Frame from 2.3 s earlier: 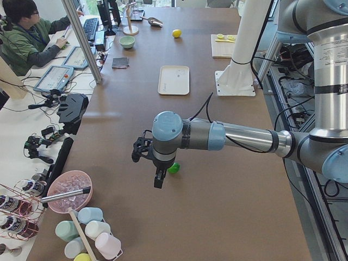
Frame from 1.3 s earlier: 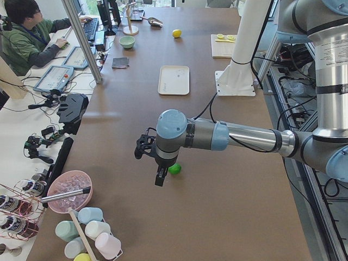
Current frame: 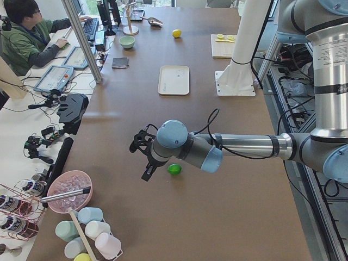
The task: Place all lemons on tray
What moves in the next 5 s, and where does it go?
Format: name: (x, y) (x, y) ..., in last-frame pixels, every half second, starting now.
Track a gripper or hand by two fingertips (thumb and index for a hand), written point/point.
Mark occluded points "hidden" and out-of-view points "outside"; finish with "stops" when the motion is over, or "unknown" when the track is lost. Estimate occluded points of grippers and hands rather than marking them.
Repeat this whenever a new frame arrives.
green lemon: (174, 169) (174, 169) (174, 169) (174, 169) (174, 168) (163, 149) (157, 122) (157, 102) (161, 95) (165, 88) (167, 86)
hand on the left: (63, 38)/(67, 41) (63, 38)/(68, 41) (63, 38)/(68, 41) (64, 38)/(68, 41) (64, 39)/(69, 41) (65, 37)/(69, 41) (71, 38)/(76, 41) (76, 39)/(81, 41) stops
robot's left gripper: (146, 175)/(156, 158) (154, 172)/(161, 156) (162, 179)/(168, 163) (168, 176)/(173, 161) (171, 174)/(175, 163) (164, 158)/(167, 150) (153, 125)/(154, 117) (158, 95)/(159, 88) (165, 86)/(166, 79) (165, 86)/(167, 74) (154, 94)/(157, 82)
robot's right gripper: outside (175, 2)/outside (176, 3)/outside (176, 3)/outside (176, 3)/outside (176, 3)/outside (177, 3)/outside (176, 3)/outside (177, 3)/outside (176, 3)/outside (176, 8)/(174, 4)

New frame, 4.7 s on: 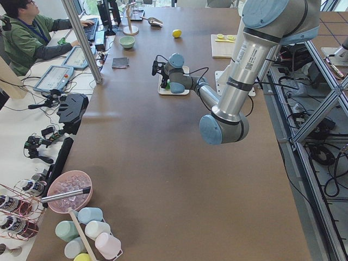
yellow lemon: (177, 33) (177, 33) (177, 33) (177, 33) (177, 33) (176, 35) (171, 43) (167, 51) (167, 61) (167, 69) (167, 69)
robot's left gripper: (162, 86)/(164, 74) (150, 102)/(154, 89) (146, 112)/(151, 99) (146, 112)/(151, 99) stops
robot's right gripper: (176, 4)/outside (176, 13)/(175, 9) (176, 24)/(173, 19) (178, 33)/(174, 28) (179, 37)/(176, 32) (179, 38)/(176, 34) (172, 40)/(170, 37) (167, 54)/(167, 52) (166, 65)/(166, 62) (162, 63)/(163, 58) (156, 48)/(156, 43)

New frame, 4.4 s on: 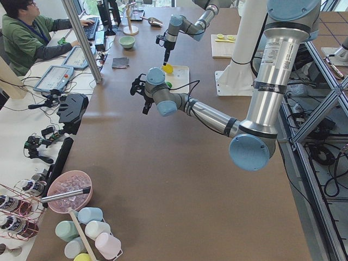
robot's left gripper: (146, 112)/(151, 100) (146, 114)/(151, 101) (138, 126)/(145, 113) (125, 149)/(135, 135) (133, 174)/(143, 157) (147, 194)/(154, 175) (154, 193)/(158, 173) (155, 186)/(160, 166) (158, 182)/(163, 163) (156, 181)/(162, 162) (156, 179)/(162, 160)
robot's right gripper: (163, 64)/(164, 59) (157, 52)/(157, 47) (155, 31)/(153, 26) (168, 12)/(165, 8) (180, 8)/(178, 4) (182, 11)/(181, 7) (183, 8)/(183, 3) (186, 5)/(186, 1) stops

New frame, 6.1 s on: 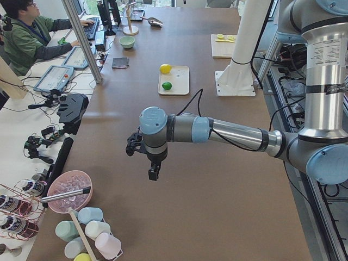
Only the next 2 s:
hand on the left: (76, 39)/(81, 41) (76, 39)/(81, 41) (75, 39)/(80, 41) (71, 38)/(75, 41) (66, 38)/(71, 41)
hand on the right: (88, 25)/(95, 23) (88, 25)/(94, 23) (86, 25)/(91, 22) (78, 24)/(82, 21) (70, 23)/(72, 19)

